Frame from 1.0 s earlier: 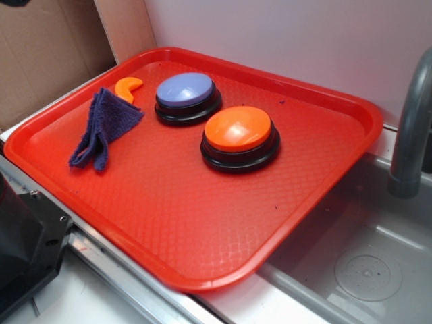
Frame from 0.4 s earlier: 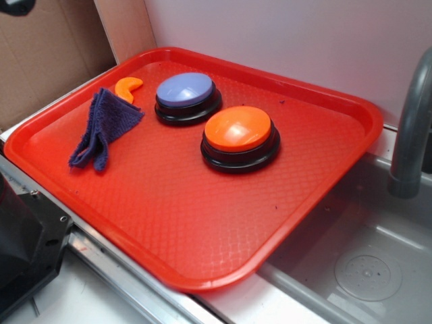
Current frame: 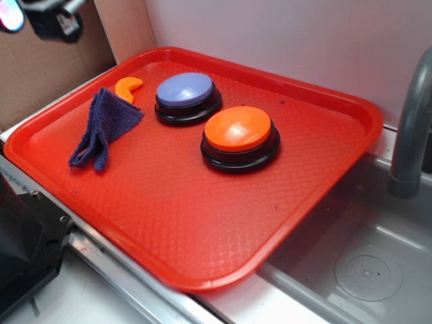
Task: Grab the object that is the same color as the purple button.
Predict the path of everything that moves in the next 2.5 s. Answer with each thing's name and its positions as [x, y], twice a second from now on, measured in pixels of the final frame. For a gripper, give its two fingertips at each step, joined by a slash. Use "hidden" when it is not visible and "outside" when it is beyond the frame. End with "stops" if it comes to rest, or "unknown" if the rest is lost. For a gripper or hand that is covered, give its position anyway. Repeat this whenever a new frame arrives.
purple cloth: [105, 126] [105, 126] [105, 126] [104, 126] [103, 119] [104, 100]
robot's right gripper: [19, 30]/[65, 36] [59, 84]/[109, 88] [78, 127]/[124, 127] [90, 136]/[125, 135] [93, 117]/[111, 116] [101, 94]/[116, 94]

